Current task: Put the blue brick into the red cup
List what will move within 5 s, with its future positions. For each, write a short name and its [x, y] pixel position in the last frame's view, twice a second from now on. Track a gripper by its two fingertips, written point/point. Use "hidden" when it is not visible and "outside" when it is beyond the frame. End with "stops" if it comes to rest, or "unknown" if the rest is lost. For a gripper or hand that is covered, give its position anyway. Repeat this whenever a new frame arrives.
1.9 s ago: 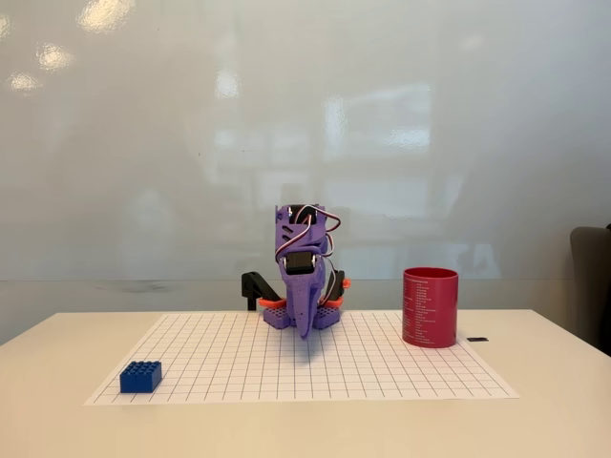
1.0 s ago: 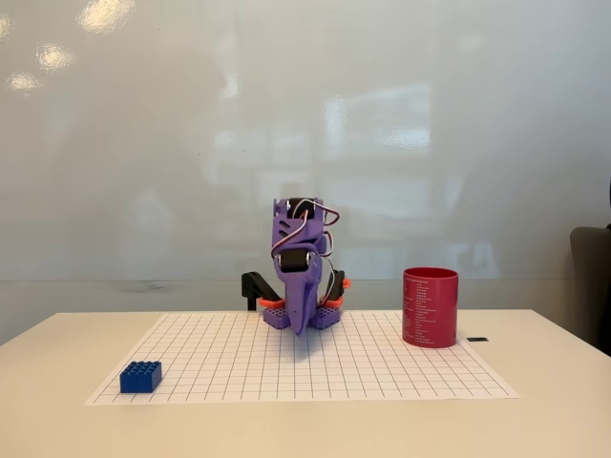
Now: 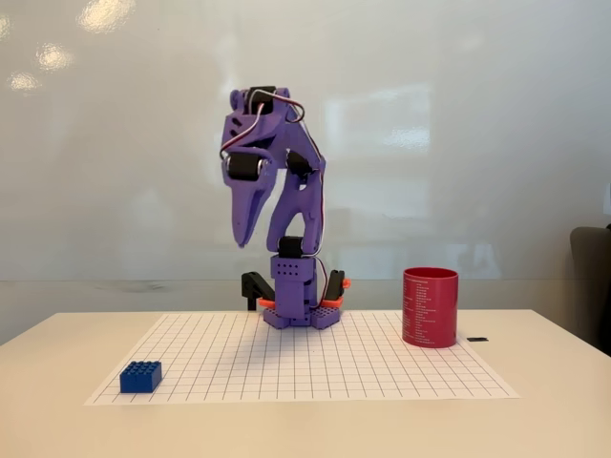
gripper: [242, 248]/[242, 248] [199, 276]/[199, 276] [181, 323]/[181, 323] [160, 348]/[160, 348] [164, 335]/[164, 335] [156, 345]/[156, 345] [143, 342]/[143, 342] [141, 335]/[114, 346] [163, 352]/[142, 373] [154, 369]/[125, 394] [148, 378]/[141, 386]

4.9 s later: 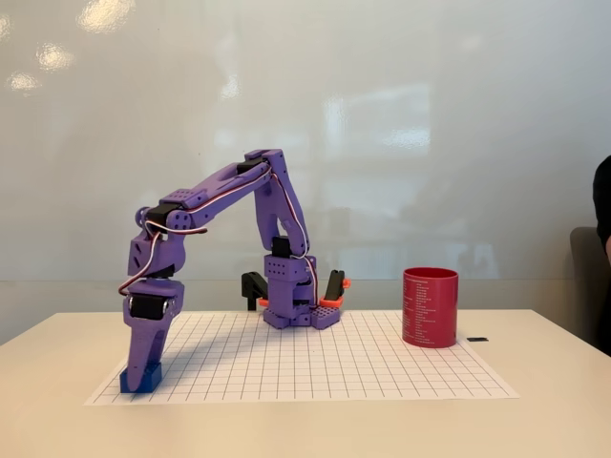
blue brick: [140, 377] [111, 330] [107, 270] [221, 171] [383, 157] [448, 201] [439, 237] [432, 255] hidden hidden hidden
gripper: [150, 378]/[137, 391] [138, 379]/[129, 386] [92, 278]/[79, 270] [232, 179]/[233, 159] [399, 176]/[408, 159] [454, 221]/[470, 209] [444, 253]/[460, 244] [430, 262]/[447, 255] [420, 263]/[467, 246] [421, 266]/[434, 262] [427, 261]/[427, 261]

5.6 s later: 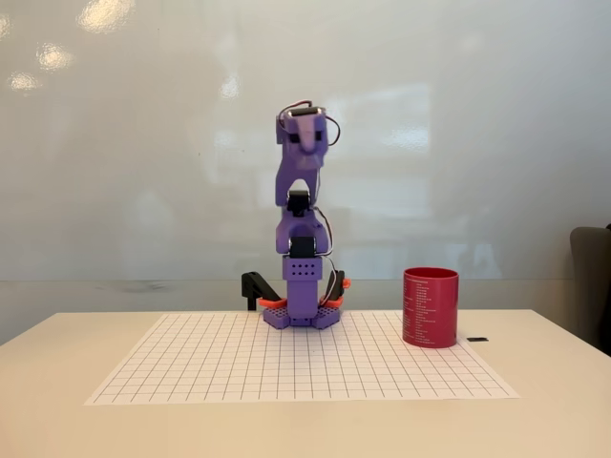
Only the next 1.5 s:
gripper: [310, 158]/[310, 158] [293, 137]/[293, 137] [301, 282]/[301, 282] [299, 336]/[299, 336]

